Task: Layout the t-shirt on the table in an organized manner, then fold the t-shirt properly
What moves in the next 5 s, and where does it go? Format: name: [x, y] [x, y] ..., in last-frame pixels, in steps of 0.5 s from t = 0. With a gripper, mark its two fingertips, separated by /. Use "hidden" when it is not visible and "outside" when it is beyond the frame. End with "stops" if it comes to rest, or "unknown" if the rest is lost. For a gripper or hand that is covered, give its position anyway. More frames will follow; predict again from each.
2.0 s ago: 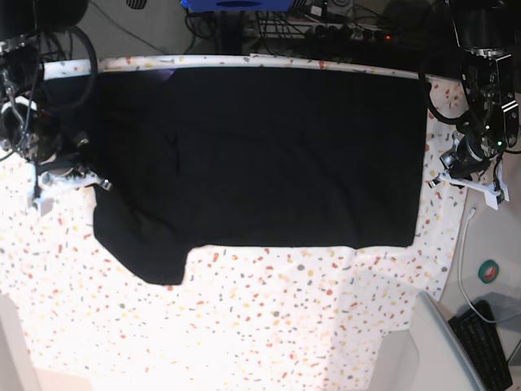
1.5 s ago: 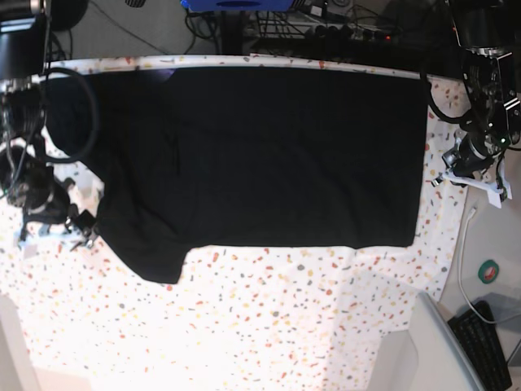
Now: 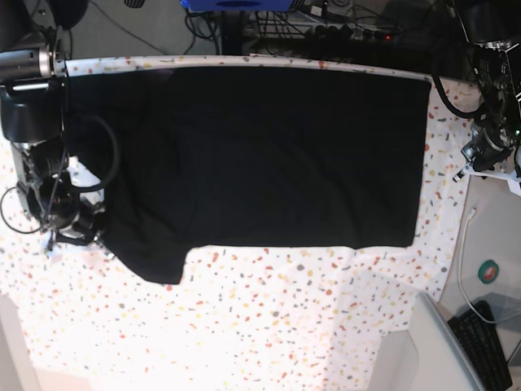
robot's left gripper: [479, 167]/[474, 172] [479, 167]/[474, 172] [479, 167]/[474, 172] [479, 167]/[474, 172] [478, 164]/[473, 169] [479, 164]/[473, 169] [477, 166]/[471, 171] [459, 215]/[430, 238] [430, 216]/[398, 233] [411, 220]/[411, 221] [424, 197]/[424, 198]
robot's right gripper: [99, 240]/[99, 240] [103, 259]/[102, 259] [99, 255]/[89, 244] [106, 273]/[80, 258] [117, 276]/[92, 263] [120, 269]/[102, 259] [112, 278]/[112, 277] [121, 276]/[121, 276] stops

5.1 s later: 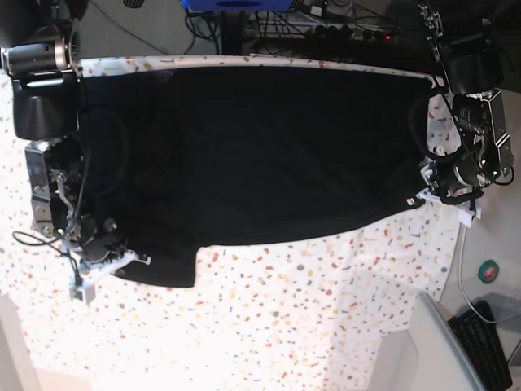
black t-shirt: [239, 160] [239, 159] [240, 160] [240, 160] [240, 160] [241, 166] [240, 173] [237, 176] [232, 169] [229, 165] [227, 158]
robot's left gripper: [420, 190]/[419, 191] [433, 178]/[420, 189] [433, 216]/[419, 227] [431, 212]/[417, 222] [425, 212]/[415, 219] [414, 232]/[413, 232] [422, 273]/[421, 274] [417, 254]/[416, 255] [412, 211]/[411, 211] [431, 214]/[430, 214] [428, 183]/[427, 184]
robot's right gripper: [120, 274]/[119, 274] [120, 274]/[119, 274] [121, 275]/[120, 275] [120, 275]/[120, 275] [120, 274]/[120, 274] [120, 276]/[119, 276] [101, 299]/[100, 299] [101, 275]/[100, 274] [96, 249]/[96, 248] [93, 287]/[92, 287] [105, 223]/[104, 223]

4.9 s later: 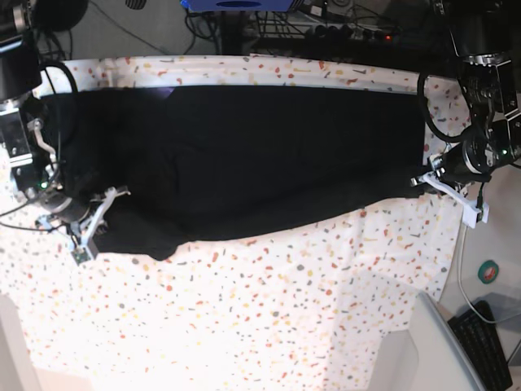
black t-shirt: [226, 161] [230, 147] [234, 142] [234, 141] [234, 139] stops
robot's left gripper: [428, 189]/[427, 189] [433, 184]/[432, 184] [435, 176]/[434, 176] [424, 173]/[422, 173] [429, 172]/[421, 174] [493, 178]/[474, 185] [491, 156]/[472, 161] [481, 150]/[464, 156] [481, 156]/[464, 162] stops
robot's right gripper: [105, 237]/[105, 237] [92, 191]/[91, 191] [108, 181]/[107, 181] [95, 171]/[95, 171] [92, 166]/[74, 163] [93, 233]/[71, 231] [101, 225]/[77, 223] [86, 232]/[85, 232] [91, 188]/[90, 188] [87, 169]/[86, 169] [86, 175]/[74, 174]

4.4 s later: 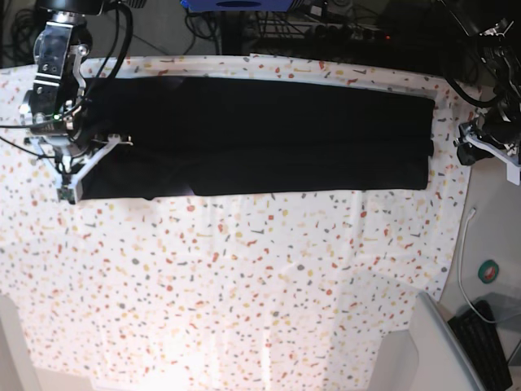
black t-shirt: [237, 137] [237, 137] [237, 137] [237, 137] [237, 137] [237, 137] [237, 137] [225, 141] [227, 140] [229, 140] [231, 139]
robot's left gripper: [482, 156]/[464, 162] [482, 156]/[464, 162] [482, 154]/[464, 160] [485, 154]/[468, 160] [486, 155]/[468, 160] [484, 154]/[466, 159] [400, 168]/[400, 168] [392, 168]/[392, 168] [394, 166]/[394, 166] [395, 166]/[395, 166] [397, 161]/[397, 161]
robot's right gripper: [89, 167]/[88, 167] [90, 156]/[79, 155] [125, 191]/[125, 191] [147, 156]/[147, 156] [118, 182]/[118, 182] [116, 155]/[116, 155] [90, 213]/[90, 213] [46, 189]/[46, 189] [20, 198]/[20, 198] [81, 204]/[81, 204] [36, 188]/[36, 188]

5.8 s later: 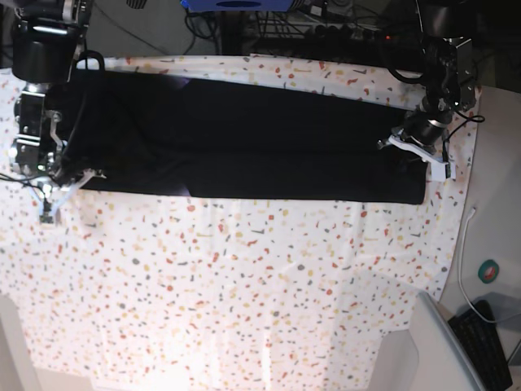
black t-shirt: [232, 139] [234, 139] [234, 139] [233, 139] [234, 137] [241, 132] [243, 131] [243, 131] [264, 138] [273, 142] [246, 138]
robot's left gripper: [398, 160]/[398, 160] [398, 160]/[398, 160] [398, 160]/[398, 160] [398, 160]/[398, 160] [398, 160]/[398, 160] [409, 167]/[409, 167] [476, 146]/[443, 162] [436, 146]/[405, 158] [416, 146]/[414, 147] [441, 158]/[438, 159] [350, 167]/[347, 168]
robot's right gripper: [66, 188]/[66, 188] [29, 184]/[29, 184] [66, 211]/[66, 211] [58, 191]/[58, 191] [34, 194]/[34, 194] [40, 200]/[40, 200] [45, 188]/[45, 188] [47, 182]/[47, 182] [48, 178]/[48, 178] [47, 176]/[47, 176] [50, 173]/[50, 173]

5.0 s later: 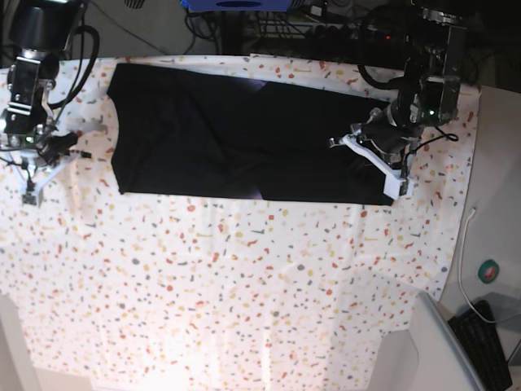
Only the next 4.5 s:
robot's left gripper: [350, 167]/[347, 168] [320, 171]/[316, 171] [319, 170]/[316, 171] [319, 168]/[315, 169] [317, 161]/[314, 161] [318, 162]/[315, 163] [328, 161]/[301, 163] [281, 159]/[244, 153] [408, 179]/[401, 181] [437, 156]/[437, 156]
robot's right gripper: [50, 173]/[50, 173] [50, 172]/[50, 172] [49, 172]/[49, 172] [49, 172]/[49, 172] [49, 172]/[49, 172] [49, 172]/[49, 172] [49, 172]/[49, 172] [50, 173]/[50, 173] [77, 176]/[66, 170] [120, 173]/[95, 160]

